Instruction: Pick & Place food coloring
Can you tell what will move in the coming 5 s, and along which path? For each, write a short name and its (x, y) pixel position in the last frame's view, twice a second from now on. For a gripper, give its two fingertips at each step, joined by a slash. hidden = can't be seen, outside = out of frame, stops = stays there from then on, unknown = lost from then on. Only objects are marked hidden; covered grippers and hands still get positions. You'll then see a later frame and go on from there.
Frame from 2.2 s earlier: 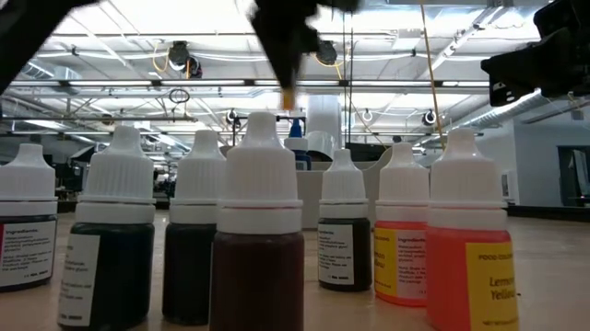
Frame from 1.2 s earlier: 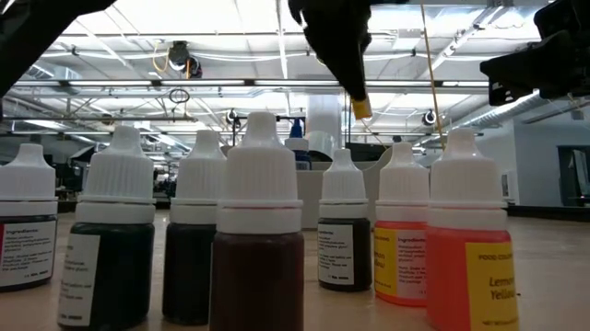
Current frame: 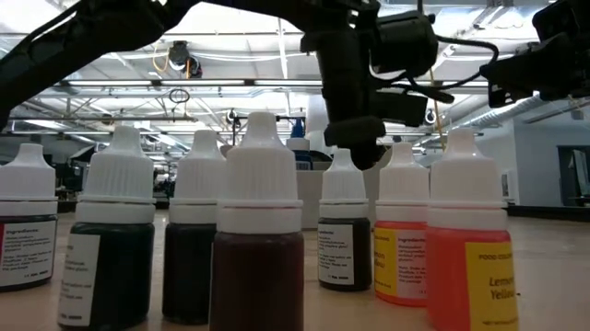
robot's left gripper: (366, 205)/(365, 207) (371, 153)/(372, 155) outside outside outside outside (162, 47)/(162, 47) (161, 84)/(160, 83) (162, 103)/(161, 102) stops
robot's right gripper: (483, 56)/(483, 56) (483, 56)/(483, 56) (483, 57)/(483, 57) (483, 57)/(483, 57) (483, 56)/(483, 56) (483, 56)/(483, 56) (482, 61)/(482, 61) (483, 66)/(483, 66) (468, 77)/(468, 77) (393, 43)/(393, 43) (332, 4)/(325, 18)

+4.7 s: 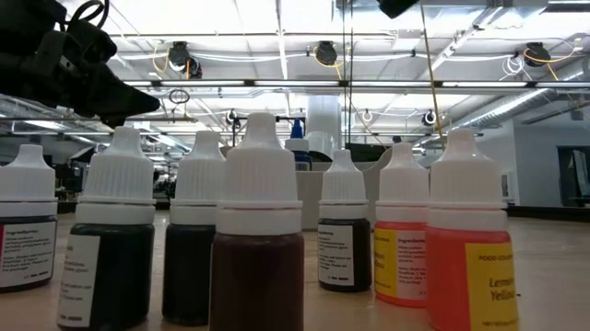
robot's right gripper: (381, 3)/(381, 3) (343, 25)/(321, 56) outside/(314, 44) (346, 66)/(317, 103) (354, 75)/(322, 112) (485, 17)/(399, 72) outside/(415, 51) (428, 21)/(359, 59) (372, 96)/(329, 124) (342, 122)/(316, 142) (327, 79)/(307, 106)

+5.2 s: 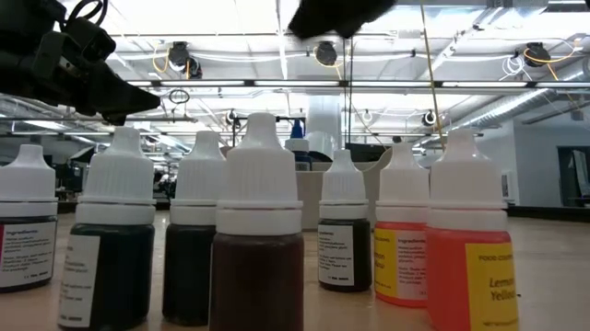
dark food coloring bottle with pink label: (25, 222) (25, 222) (25, 222) (25, 222) (25, 222) (25, 222) (25, 222) (23, 222) (16, 222) (42, 193) (98, 136)
robot's left gripper: (162, 101)/(161, 100) (162, 104)/(160, 103) (163, 100)/(162, 99) (162, 35)/(161, 33) (124, 75)/(120, 73) (117, 96)/(27, 56) (80, 154)/outside (95, 189)/outside (67, 253)/outside (51, 252)/outside (171, 117)/(139, 101)
robot's right gripper: outside/(314, 5) outside outside (507, 7)/(507, 7) stops

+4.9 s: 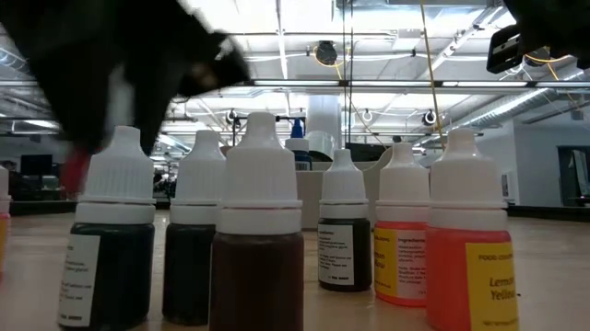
dark food coloring bottle with pink label: (98, 136) hidden (364, 114) hidden hidden hidden hidden hidden hidden hidden hidden
robot's left gripper: (129, 168)/(88, 157) outside (374, 128)/(377, 127) (363, 181)/(366, 182) (359, 197)/(361, 199) (366, 196)/(368, 198) (365, 196)/(367, 198) (367, 197)/(370, 197) (365, 189)/(370, 190) outside outside
robot's right gripper: (505, 5)/(505, 5) (504, 5)/(504, 5) (504, 12)/(504, 12) (504, 16)/(504, 16) stops

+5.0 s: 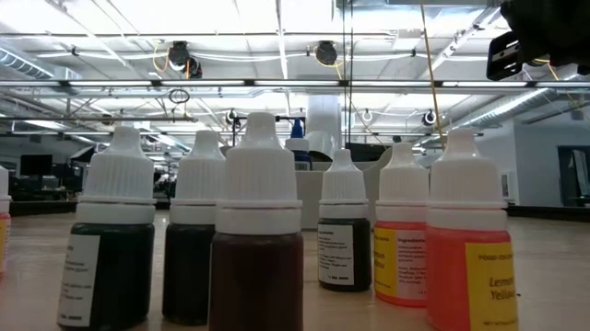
orange-red food coloring bottle: (1, 219) (1, 219) (1, 219) (1, 219) (0, 219) (0, 219) (148, 139) (297, 59) hidden hidden hidden
robot's left gripper: outside (32, 37)/(12, 27) (44, 176)/outside (64, 211)/outside (39, 225)/outside outside (43, 135)/(7, 122) outside (353, 135)/(353, 134) (341, 185)/(341, 186) (328, 208)/(327, 209)
robot's right gripper: (505, 19)/(505, 19) (505, 23)/(505, 23) (505, 26)/(505, 26) (505, 26)/(505, 26) (505, 27)/(505, 27) (505, 26)/(505, 26) (505, 26)/(505, 26) (505, 31)/(505, 31) (506, 38)/(506, 38) stops

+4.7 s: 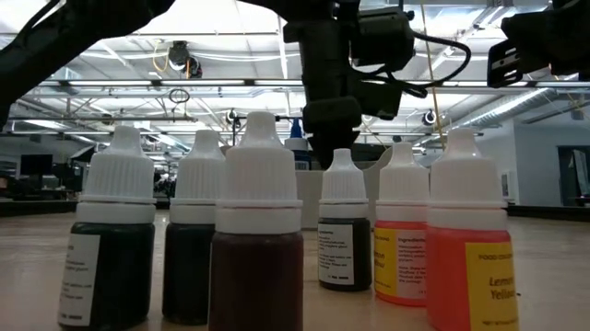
robot's left gripper: (338, 194)/(337, 195) (328, 210)/(327, 211) (345, 201)/(343, 203) (333, 83)/(330, 75) outside outside (167, 1)/(167, 0) (167, 40)/(167, 40) (171, 48)/(170, 47) (171, 60)/(167, 57) (167, 61)/(167, 61)
robot's right gripper: (506, 36)/(506, 36) (506, 36)/(506, 36) (506, 36)/(506, 36) (506, 37)/(506, 37) (506, 39)/(506, 39) (505, 39)/(505, 39) (505, 39)/(505, 39) (490, 48)/(490, 48) (429, 50)/(429, 50) (326, 39)/(326, 39) (326, 57)/(303, 85)

